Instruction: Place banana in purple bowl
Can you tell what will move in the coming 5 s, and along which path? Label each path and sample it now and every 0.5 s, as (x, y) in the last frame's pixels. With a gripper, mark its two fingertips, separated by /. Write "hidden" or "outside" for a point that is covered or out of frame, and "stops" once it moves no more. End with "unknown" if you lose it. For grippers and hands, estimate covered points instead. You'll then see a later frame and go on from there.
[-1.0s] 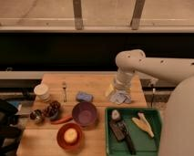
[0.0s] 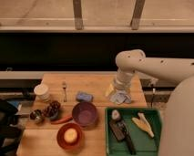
yellow banana: (144, 125) (144, 125) (144, 125) (144, 125) (144, 125) (144, 125) (144, 125) (144, 125) (144, 125) (140, 124) (140, 119)
robot's right gripper: (106, 95)/(127, 94) (106, 95)/(127, 94) (107, 95)/(128, 94) (108, 95)/(128, 94) (121, 101)/(142, 104) (134, 105)/(155, 111) (133, 112)/(155, 118) (134, 118)/(156, 125) (135, 120)/(154, 126) (140, 123)/(147, 126) (142, 121)/(143, 121)

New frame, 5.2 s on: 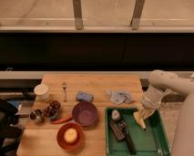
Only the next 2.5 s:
yellow banana: (140, 117) (125, 103) (111, 88) (95, 93) (89, 97) (86, 102)
robot's right gripper: (141, 116)/(143, 116) (133, 96)/(134, 96) (113, 85)/(114, 85) (96, 89)/(97, 89) (90, 96)/(91, 95) (88, 99)/(89, 98)

